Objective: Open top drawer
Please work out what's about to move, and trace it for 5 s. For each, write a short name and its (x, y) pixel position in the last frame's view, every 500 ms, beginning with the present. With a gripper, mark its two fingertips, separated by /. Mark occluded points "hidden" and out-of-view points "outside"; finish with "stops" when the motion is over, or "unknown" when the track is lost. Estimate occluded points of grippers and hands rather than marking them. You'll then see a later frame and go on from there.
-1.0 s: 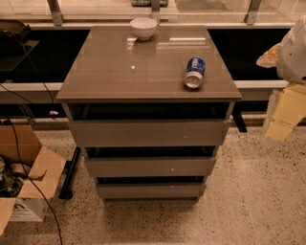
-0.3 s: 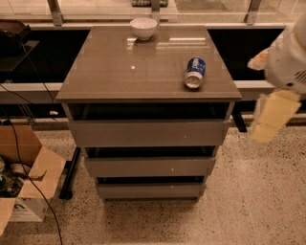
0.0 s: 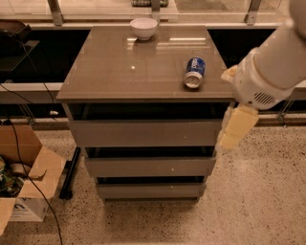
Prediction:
grey top drawer: (149, 125) (149, 125) (149, 125) (149, 125) (149, 125) (149, 125) (149, 125) (149, 126) (149, 129) (149, 131) (149, 137)
robot gripper with yellow fingers: (222, 150)/(222, 77) (206, 154)/(212, 88) (197, 160)/(205, 97) (190, 160)/(199, 104) (182, 161)/(193, 111) (177, 158)/(188, 116) (177, 150)/(186, 117) (177, 143)/(185, 119) (179, 137)/(183, 124) (179, 144)/(183, 126) (185, 168)/(183, 134)

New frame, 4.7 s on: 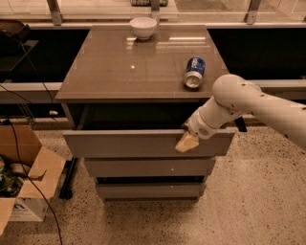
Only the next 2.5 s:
grey top drawer: (149, 132) (149, 140) (149, 142) (149, 143) (149, 144) (149, 153)
robot gripper with yellow fingers: (178, 149)/(182, 127) (188, 177)/(184, 138) (191, 186)/(183, 143) (189, 185)/(181, 144) (185, 178)/(181, 147) (188, 180)/(184, 161)

